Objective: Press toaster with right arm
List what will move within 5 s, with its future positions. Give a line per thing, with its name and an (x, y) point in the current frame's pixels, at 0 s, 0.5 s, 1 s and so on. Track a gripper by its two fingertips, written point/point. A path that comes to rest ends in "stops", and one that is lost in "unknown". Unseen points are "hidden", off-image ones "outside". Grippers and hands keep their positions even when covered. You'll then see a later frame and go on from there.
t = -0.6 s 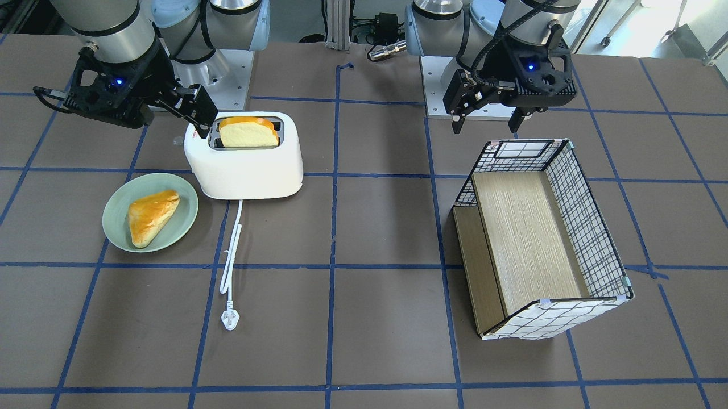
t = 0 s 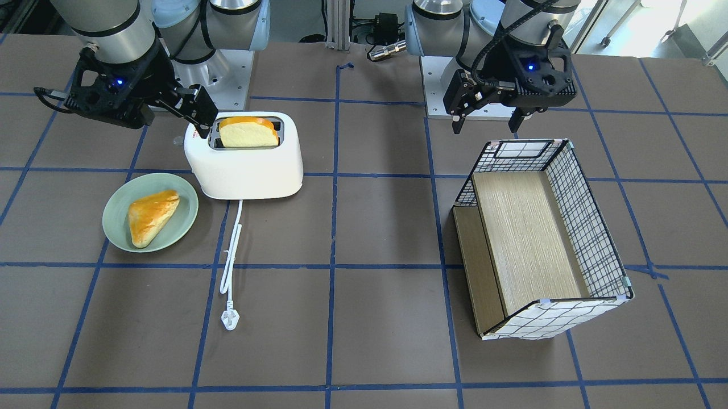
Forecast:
robot's right gripper: (205, 134)/(154, 122) (205, 134)/(154, 123) (205, 134)/(155, 122) (206, 133)/(155, 122) (204, 135)/(153, 123) (203, 136)/(151, 126) (189, 138)/(151, 134) (145, 141)/(142, 140) (135, 145)/(134, 145) (146, 141)/(146, 141) (170, 135)/(170, 135)

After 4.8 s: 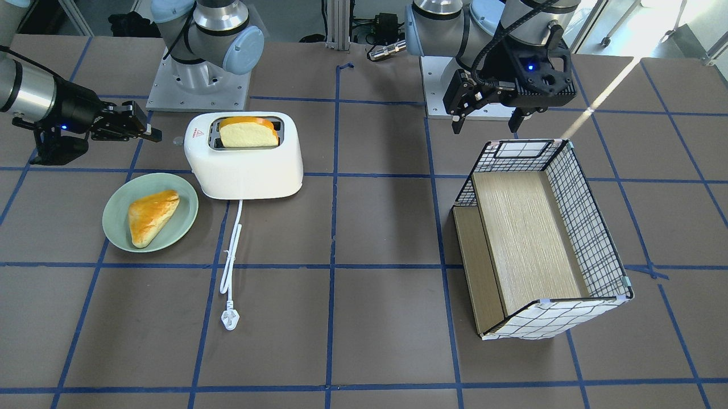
robot's right gripper: (160, 137)/(160, 137) (175, 133)/(175, 133) (180, 136)/(180, 137) (180, 142)/(180, 143) (182, 150)/(182, 150) (182, 154)/(182, 154) (181, 153)/(181, 153) (173, 145)/(172, 145) (140, 135)/(139, 135) (107, 129)/(78, 129) (100, 132)/(55, 126)

